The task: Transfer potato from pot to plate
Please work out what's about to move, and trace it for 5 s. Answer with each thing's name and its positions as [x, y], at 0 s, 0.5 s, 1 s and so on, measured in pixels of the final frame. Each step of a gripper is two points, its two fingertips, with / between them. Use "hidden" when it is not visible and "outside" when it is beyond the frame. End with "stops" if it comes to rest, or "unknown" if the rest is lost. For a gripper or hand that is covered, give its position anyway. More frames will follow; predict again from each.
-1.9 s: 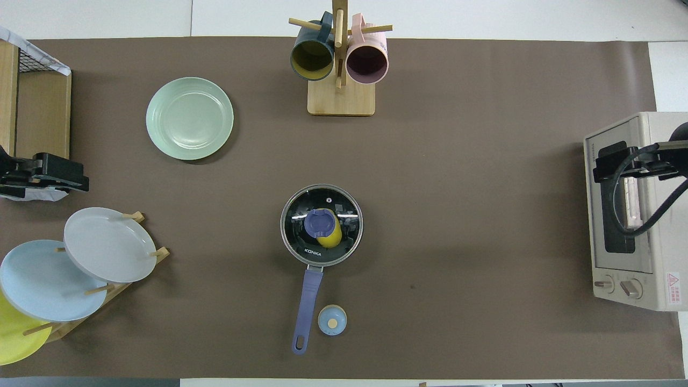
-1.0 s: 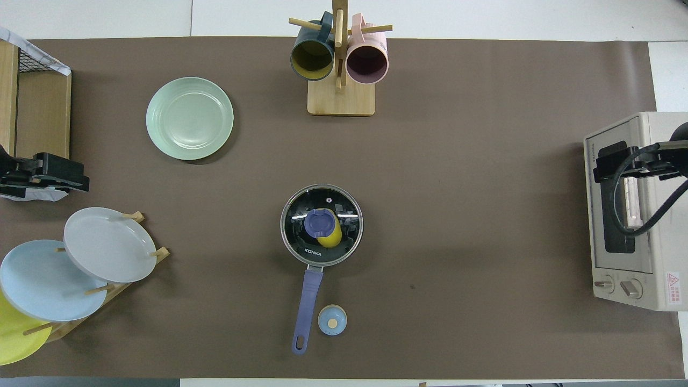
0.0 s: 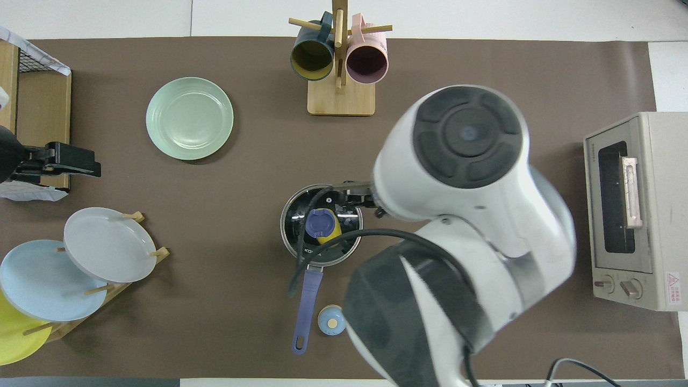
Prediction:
glass lid with blue knob: [321, 225] [321, 225] [321, 225] [321, 225] [321, 225] [321, 225] [323, 222] [333, 207] [408, 169] [458, 171] [481, 180]
robot's left gripper: [94, 169]/[36, 175] [100, 172]/[43, 180] [99, 173]/[43, 181] [101, 173]/[45, 181] [103, 171]/[46, 178] [109, 175]/[52, 182] [112, 181]/[56, 187] [111, 181]/[55, 187] [177, 184]/[121, 193] [312, 201]/[267, 214] [339, 207]/[298, 217]
robot's right gripper: [423, 198]/[368, 198] [364, 204]/[315, 203] [351, 209]/[305, 211] [341, 221]/[298, 226] [341, 219]/[299, 224] [338, 219]/[304, 223] [336, 219]/[307, 222] [347, 204]/[317, 207] [425, 153]/[396, 161] [476, 160]/[449, 169] [498, 166]/[472, 174]

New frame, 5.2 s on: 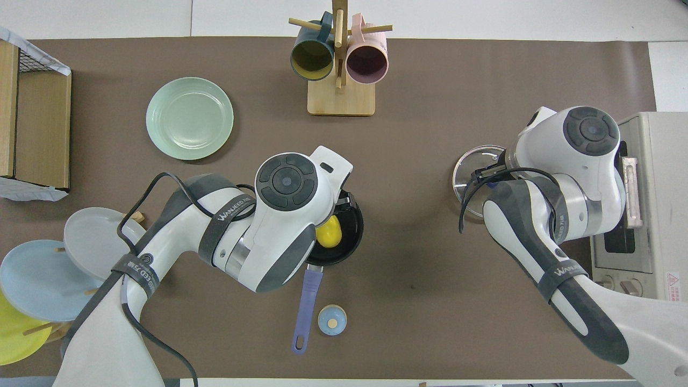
yellow potato: [326, 227] [326, 227] [326, 227] [326, 227] [326, 227] [318, 222] [250, 179] [199, 140] [184, 125] stops
robot's left gripper: [339, 207]/[298, 216] [336, 213]/[296, 221] [338, 212]/[299, 221] [338, 217]/[306, 224] [334, 217]/[311, 222] [331, 214]/[308, 220] [267, 163]/[239, 172] [176, 116]/[151, 121] [191, 114]/[169, 116] [188, 114]/[165, 114] [173, 107]/[132, 107]
robot's right gripper: [506, 172]/[480, 179] [510, 180]/[479, 188] [556, 163]/[509, 174] [617, 171]/[562, 178] [622, 170]/[567, 177] [631, 169]/[574, 176] [633, 168]/[576, 175] [641, 167]/[582, 174] [649, 167]/[590, 172] stops

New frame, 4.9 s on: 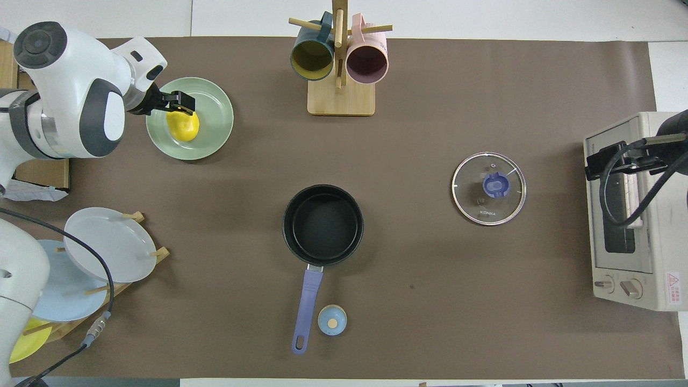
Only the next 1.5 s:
robot's left gripper: [187, 108]/[148, 109] [98, 126]/[45, 130] [62, 189]/outside [82, 189]/[23, 191]

